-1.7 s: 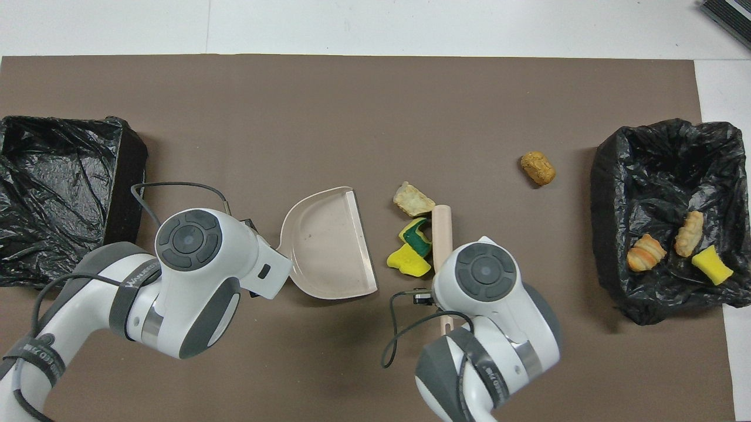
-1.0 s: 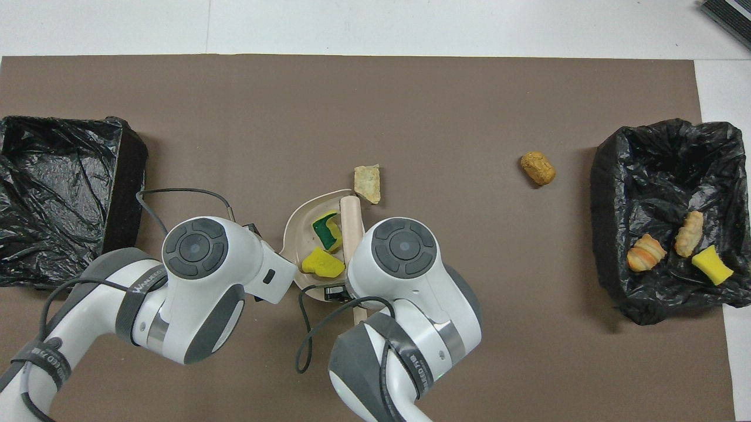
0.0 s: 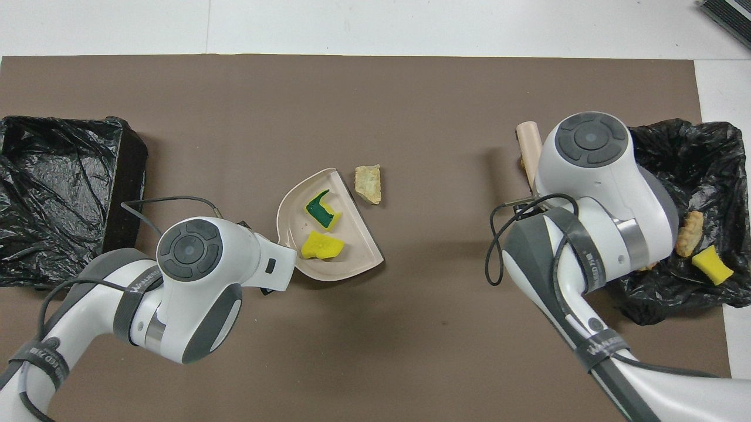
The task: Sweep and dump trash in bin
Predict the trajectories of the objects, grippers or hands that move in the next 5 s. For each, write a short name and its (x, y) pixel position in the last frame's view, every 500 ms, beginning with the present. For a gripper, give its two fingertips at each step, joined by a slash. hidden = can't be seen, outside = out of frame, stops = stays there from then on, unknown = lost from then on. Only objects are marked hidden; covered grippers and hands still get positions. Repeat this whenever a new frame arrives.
beige dustpan: (317, 232) (317, 232) (317, 232) (317, 232) (317, 232) (317, 232) (313, 225) (293, 198) (221, 177) (113, 176) (31, 206)
beige hand brush: (543, 195) (571, 188) (536, 190) (475, 201) (411, 216) (362, 244) (383, 237) (431, 217) (447, 217) (416, 241) (363, 287)
yellow sponge piece: (322, 245) (322, 245) (322, 245) (322, 245) (321, 246) (321, 253) (324, 251) (311, 217) (245, 188) (137, 189) (46, 222)
green and yellow sponge piece: (322, 210) (322, 210) (322, 210) (322, 210) (317, 211) (300, 224) (297, 229) (279, 202) (208, 179) (97, 181) hidden
pale striped pastry piece: (367, 183) (367, 183) (367, 183) (367, 183) (356, 185) (311, 202) (302, 204) (280, 172) (205, 146) (96, 144) hidden
brown nugget: (537, 168) (537, 168) (506, 170) (444, 182) (378, 199) (327, 225) (326, 225) (309, 189) (240, 160) (134, 158) (45, 191)
robot's left gripper: (269, 263)/(262, 250) (269, 263)/(262, 250) (270, 263)/(262, 250) (269, 263)/(262, 250) (269, 263)/(262, 250) (268, 263)/(262, 250) (270, 262)/(261, 250) (267, 241)/(255, 232) (188, 211)/(173, 204) (73, 217)/(57, 209) outside
robot's right gripper: (555, 215)/(542, 218) (588, 204)/(575, 208) (555, 204)/(543, 208) (482, 217)/(471, 221) (421, 234)/(411, 237) (371, 268)/(360, 272) (394, 261)/(384, 265) (454, 232)/(442, 236) (471, 235)/(459, 238) (430, 262)/(417, 263) (359, 319)/(346, 319)

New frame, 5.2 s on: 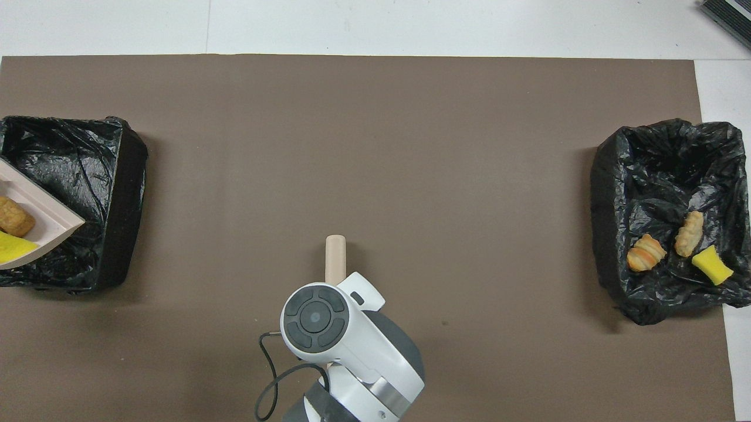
beige dustpan: (2, 232) (0, 234) (0, 234) (0, 222) (3, 188) (29, 152) (105, 136) (228, 150) (314, 168) (350, 183) (349, 194)
yellow sponge piece: (12, 247) (0, 268) (15, 253) (33, 228) (61, 213) (79, 214) (77, 212) hidden hidden (77, 212) (77, 212)
green and yellow sponge piece: hidden hidden (27, 210) (43, 202) hidden hidden (48, 191) hidden (48, 191) stops
pale striped pastry piece: hidden hidden (76, 162) (83, 172) (90, 182) (90, 182) (90, 182) hidden hidden (90, 182) (90, 182)
brown nugget: (12, 217) (8, 234) (47, 245) (65, 247) (64, 237) (65, 232) (65, 232) hidden hidden (65, 232) (65, 232)
robot's left gripper: outside outside outside outside outside outside (54, 180)/(36, 170) (202, 193)/(185, 187) (300, 203)/(284, 200) (342, 212)/(327, 210) (344, 221)/(330, 220)
robot's right gripper: (342, 336)/(329, 336) (342, 350)/(330, 351) (351, 344)/(321, 345) (380, 314)/(331, 314) (469, 253)/(415, 258) (592, 200)/(533, 208) (704, 198)/(640, 202) (714, 212)/(650, 213) stops

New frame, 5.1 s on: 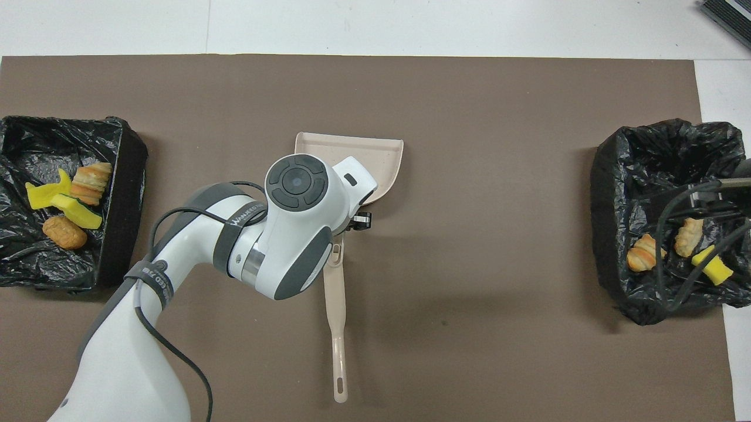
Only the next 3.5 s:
robot's left gripper: (347, 224)/(333, 223) (352, 224)/(330, 224) (306, 193)/(261, 202) (219, 188)/(169, 192) (121, 193)/(67, 191) (58, 195)/outside (63, 195)/outside (50, 203)/outside

